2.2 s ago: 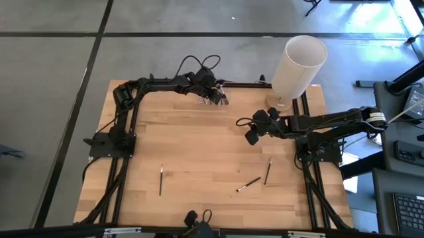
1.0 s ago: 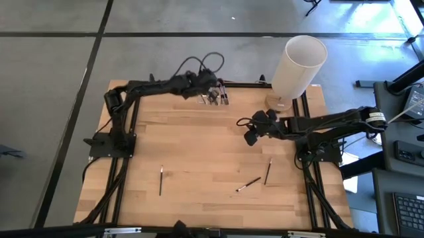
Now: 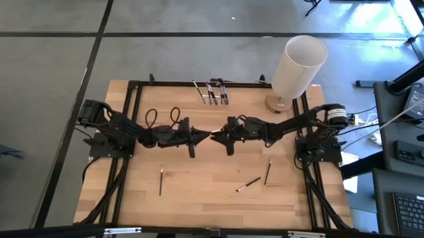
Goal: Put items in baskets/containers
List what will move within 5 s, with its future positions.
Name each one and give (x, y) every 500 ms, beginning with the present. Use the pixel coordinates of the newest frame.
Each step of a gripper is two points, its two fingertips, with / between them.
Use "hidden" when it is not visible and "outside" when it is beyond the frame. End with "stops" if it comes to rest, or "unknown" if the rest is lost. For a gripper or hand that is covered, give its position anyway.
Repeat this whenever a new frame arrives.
black makeup brush with silver ferrule: (210, 133) (209, 135) (208, 137) (207, 135) (208, 135) (209, 135) (209, 132) (210, 116) (212, 91) stops
robot's left gripper: (209, 133)/(210, 134) (209, 135)/(209, 136) (208, 137)/(208, 139) (207, 135)/(208, 136) (208, 138)/(208, 139) (209, 137)/(209, 138) (210, 135)/(210, 138) (203, 131)/(206, 137) stops
robot's right gripper: (210, 137)/(211, 133) (209, 135)/(209, 131) (210, 137)/(210, 132) (210, 136)/(210, 132) (209, 137)/(209, 133) (209, 136)/(209, 134) (209, 132)/(209, 131) (206, 116)/(206, 114) (209, 88)/(210, 87) (207, 88)/(208, 87) (211, 90)/(213, 84)

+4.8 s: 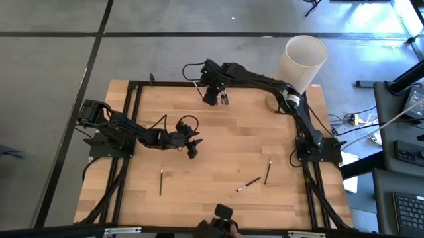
black makeup brush with silver ferrule: (248, 184) (248, 184) (248, 184) (248, 184) (248, 184) (248, 184) (248, 184) hidden hidden (223, 150) (214, 112)
robot's left gripper: (199, 134)/(203, 140) (190, 131)/(193, 136) (166, 143)/(168, 146) (162, 155)/(164, 157) (182, 138)/(184, 141) (185, 140)/(187, 144) (188, 143)/(190, 146) (188, 143)/(190, 146) (188, 144)/(190, 147) (187, 144)/(189, 148) (180, 144)/(182, 147)
robot's right gripper: (209, 91)/(211, 89) (217, 82)/(220, 76) (201, 112)/(203, 107) (226, 137)/(228, 132) (257, 161)/(260, 156) (248, 184)/(247, 178) (246, 192)/(244, 187) (246, 191)/(244, 186) (243, 183)/(243, 182) (215, 145)/(216, 143) (203, 92)/(203, 91)

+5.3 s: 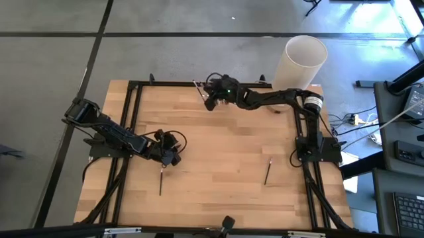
robot's left gripper: (178, 142)/(181, 145) (179, 142)/(181, 145) (179, 142)/(181, 145) (179, 142)/(181, 145) (179, 141)/(181, 144) (180, 140)/(183, 143) (178, 147)/(179, 150) (176, 148)/(178, 151) (169, 147)/(171, 150) stops
robot's right gripper: (203, 89)/(203, 88) (203, 85)/(204, 84) (205, 84)/(206, 83) (208, 87)/(210, 83) (206, 103)/(207, 102) (205, 90)/(205, 90) (212, 89)/(212, 89) (254, 129)/(256, 127) (268, 156)/(275, 151) (271, 165)/(277, 162) (269, 165)/(273, 163)

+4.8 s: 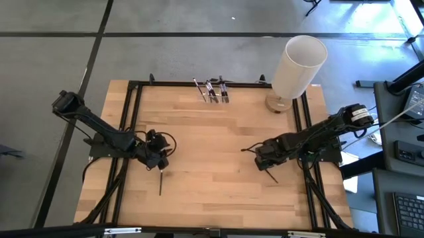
thin black makeup brush: (268, 173) (266, 176) hidden hidden hidden hidden (187, 170) (183, 173) (178, 175) (175, 178) (175, 178)
robot's left gripper: (170, 146)/(172, 149) (170, 145)/(172, 149) (170, 146)/(171, 150) (170, 145)/(172, 149) (170, 145)/(172, 149) (169, 141)/(171, 145) (168, 139)/(170, 142) (180, 155)/(181, 160) (183, 167)/(183, 172) (187, 167)/(185, 173) (180, 174)/(178, 179)
robot's right gripper: (268, 167)/(273, 165) (255, 165)/(257, 162) (265, 187)/(264, 182) (262, 186)/(261, 183) (250, 176)/(250, 176) (201, 122)/(201, 121) (191, 147)/(191, 146) (195, 142)/(195, 138) (193, 136)/(193, 132) (205, 121)/(205, 118) (214, 119)/(215, 116)

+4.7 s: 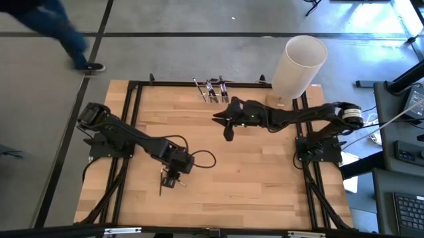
thin black makeup brush: (175, 178) (175, 178) (175, 177) hidden hidden hidden (200, 91) stops
robot's left gripper: (181, 171)/(179, 176) (180, 174)/(178, 179) (180, 173)/(180, 174) (191, 158)/(191, 159) (204, 88)/(205, 89) (203, 73)/(204, 74) (203, 78)/(204, 78) (195, 81)/(199, 82) (188, 101)/(192, 105) (162, 150)/(166, 153) (157, 163)/(163, 165)
robot's right gripper: (211, 119)/(212, 116) (214, 119)/(215, 116) (214, 119)/(215, 116) (218, 114)/(220, 111) (229, 106)/(231, 103) (231, 108)/(232, 106) (232, 106)/(232, 105) (232, 106)/(232, 105) (232, 107)/(233, 106) (230, 111)/(231, 109) (230, 112)/(231, 111)

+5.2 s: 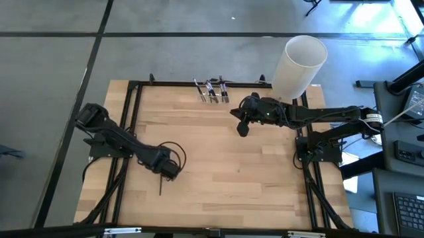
black makeup brush with pale tip: (161, 180) (161, 180) (162, 172) hidden hidden (199, 89) stops
robot's left gripper: (157, 167)/(163, 171) (159, 172)/(162, 174) (161, 170)/(162, 170) (186, 124)/(186, 124) (198, 71)/(199, 71) (200, 77)/(201, 77) (196, 79)/(200, 80) (191, 86)/(196, 89) (182, 117)/(182, 119) (158, 115)/(158, 117) (155, 118)/(156, 120)
robot's right gripper: (230, 112)/(231, 111) (230, 112)/(231, 111) (231, 113)/(231, 112) (231, 109)/(232, 107) (233, 108)/(234, 107) (234, 106)/(235, 105) (234, 106)/(235, 105) (229, 106)/(229, 104) (216, 144)/(215, 142) (240, 147)/(239, 146) (250, 142)/(250, 140)

